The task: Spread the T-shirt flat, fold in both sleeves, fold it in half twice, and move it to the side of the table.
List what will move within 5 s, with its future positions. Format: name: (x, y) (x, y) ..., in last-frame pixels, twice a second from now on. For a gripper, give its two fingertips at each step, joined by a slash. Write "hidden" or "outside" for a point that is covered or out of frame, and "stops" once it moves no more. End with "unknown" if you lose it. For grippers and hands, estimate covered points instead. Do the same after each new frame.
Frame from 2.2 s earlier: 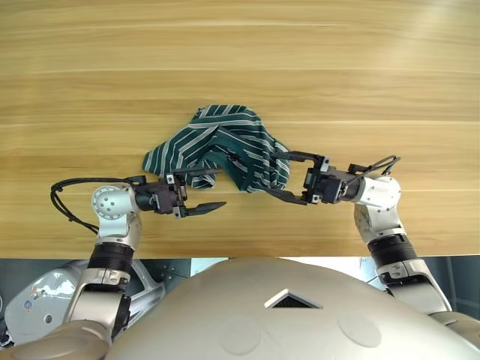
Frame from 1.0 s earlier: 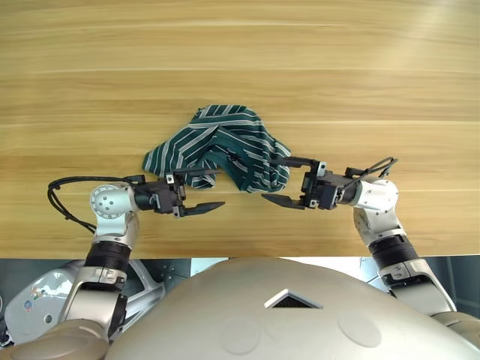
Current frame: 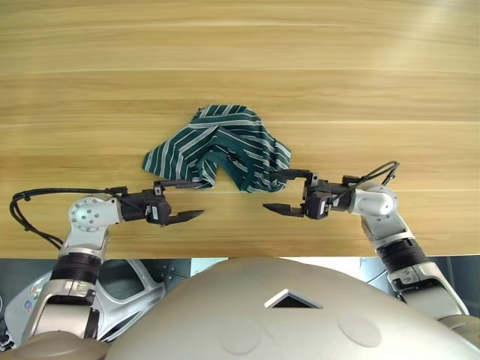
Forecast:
green striped T-shirt: (221, 148) (221, 148) (222, 148) (222, 148) (222, 148) (223, 148) (221, 71) (235, 91) (244, 103) (248, 114) (251, 133)
left gripper: (203, 184)/(204, 211) (192, 177)/(197, 202) (197, 158)/(197, 183) (197, 157)/(197, 182) (196, 174)/(197, 178) (194, 173)/(194, 176) (86, 22)/(89, 31) (132, 24)/(133, 33) (159, 25)/(159, 34) (191, 152)/(193, 160) (187, 175)/(187, 185)
right gripper: (269, 174)/(263, 205) (260, 189)/(261, 217) (262, 178)/(258, 206) (263, 168)/(267, 187) (263, 177)/(265, 182) (277, 172)/(278, 176) (353, 36)/(349, 45) (349, 29)/(348, 38) (347, 25)/(347, 34) (297, 175)/(299, 181) (302, 195)/(304, 200)

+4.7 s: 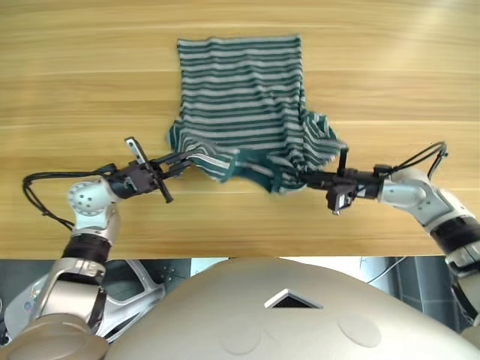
green striped T-shirt: (248, 114) (254, 145) (257, 160) stops
left gripper: (191, 152)/(193, 160) (185, 190)/(183, 203) (184, 205)/(183, 231) (158, 177)/(166, 218) (143, 158)/(151, 201) (151, 150)/(155, 190) (157, 151)/(159, 188) (165, 168)/(164, 189) (169, 174)/(166, 193) (170, 176)/(167, 191) (171, 180)/(168, 188)
right gripper: (297, 175)/(299, 181) (306, 208)/(308, 213) (315, 216)/(321, 232) (344, 186)/(341, 227) (359, 170)/(348, 222) (352, 175)/(341, 229) (347, 176)/(335, 229) (342, 177)/(330, 231) stops

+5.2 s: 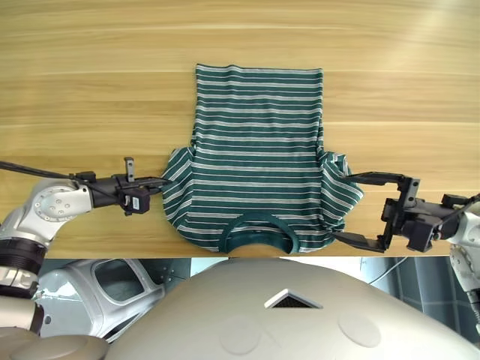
left gripper: (172, 181)/(169, 186) (191, 173)/(187, 178) (205, 178)/(201, 182) (202, 163)/(199, 166) (217, 165)/(214, 169) (237, 165)/(232, 177) (253, 129)/(251, 168) (233, 83)/(247, 145) (173, 74)/(205, 127) (162, 72)/(198, 124) (163, 73)/(197, 124)
right gripper: (341, 178)/(329, 233) (332, 177)/(319, 232) (327, 178)/(316, 232) (321, 178)/(311, 234) (317, 178)/(307, 234) (313, 179)/(304, 234) (314, 169)/(303, 224) (329, 152)/(315, 206) (368, 163)/(358, 207) (360, 179)/(357, 205) (356, 191)/(357, 197)

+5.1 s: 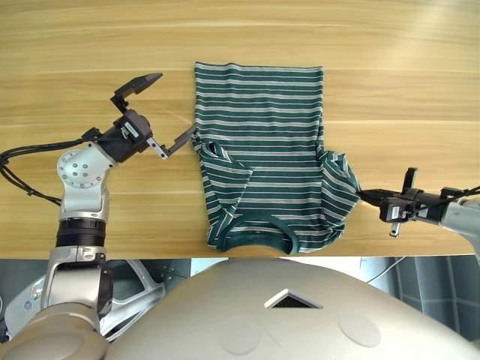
left gripper: (163, 74)/(197, 124) (174, 79)/(208, 128) (180, 81)/(212, 129) (180, 79)/(212, 126) (181, 78)/(213, 126) (182, 79)/(215, 127) (203, 112)/(223, 165) (185, 182)/(186, 225) (212, 200)/(210, 241) (222, 214)/(216, 247) (218, 224)/(215, 238)
right gripper: (356, 193)/(358, 195) (361, 173)/(362, 176) (329, 178)/(331, 182) (301, 180)/(304, 184) (281, 184)/(283, 187) (273, 174)/(278, 184) (301, 120)/(299, 170) (341, 178)/(341, 221) (314, 204)/(320, 246) (304, 218)/(310, 248) (303, 222)/(304, 229)

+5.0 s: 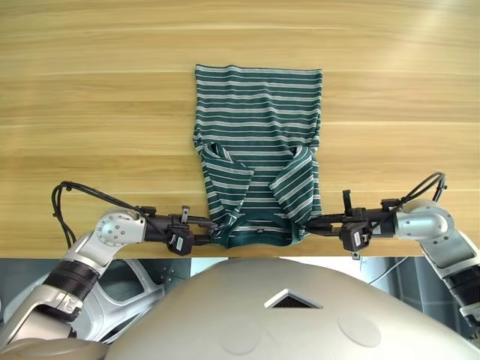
green striped T-shirt: (259, 155) (257, 158) (255, 165) (256, 165) (255, 135) (252, 117) (250, 113) (252, 110) (252, 114) (253, 140) (249, 160)
left gripper: (218, 224)/(215, 238) (216, 229)/(214, 235) (212, 235)/(210, 241) (201, 227)/(200, 233) (201, 138)/(200, 145) (201, 78)/(202, 83) (192, 65)/(199, 70) (161, 29)/(183, 38) (142, 18)/(168, 31) (156, 35)/(182, 49) (164, 39)/(189, 53)
right gripper: (303, 222)/(304, 229) (303, 227)/(304, 232) (307, 234)/(308, 239) (323, 226)/(324, 231) (326, 138)/(326, 143) (312, 77)/(311, 82) (311, 64)/(305, 72) (333, 41)/(314, 58) (324, 70)/(304, 111) (286, 129)/(278, 178) (245, 139)/(248, 194)

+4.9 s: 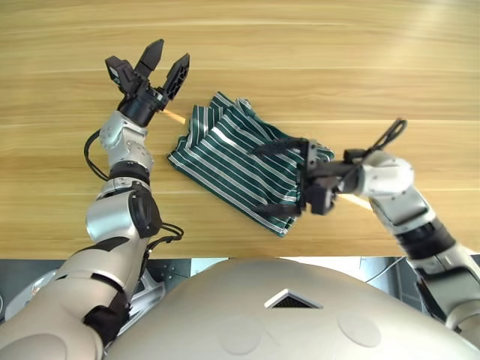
green striped T-shirt: (249, 164) (247, 145) (265, 119) (259, 125) (251, 137) (251, 138) (253, 140) (256, 143) (255, 147) (253, 153) (251, 156)
left gripper: (163, 39)/(188, 52) (168, 40)/(193, 53) (172, 43)/(198, 57) (179, 50)/(204, 65) (192, 64)/(215, 88) (208, 88)/(225, 127) (219, 112)/(229, 148) (230, 135)/(233, 169) (234, 150)/(233, 182) (233, 159)/(230, 191) (232, 165)/(229, 196)
right gripper: (247, 152)/(251, 209) (234, 87)/(234, 134) (296, 60)/(269, 92) (310, 81)/(270, 99) (315, 77)/(270, 103) (342, 55)/(290, 93) (318, 90)/(282, 130) (294, 125)/(275, 167) (288, 147)/(276, 190) (293, 161)/(285, 203) (295, 169)/(289, 211)

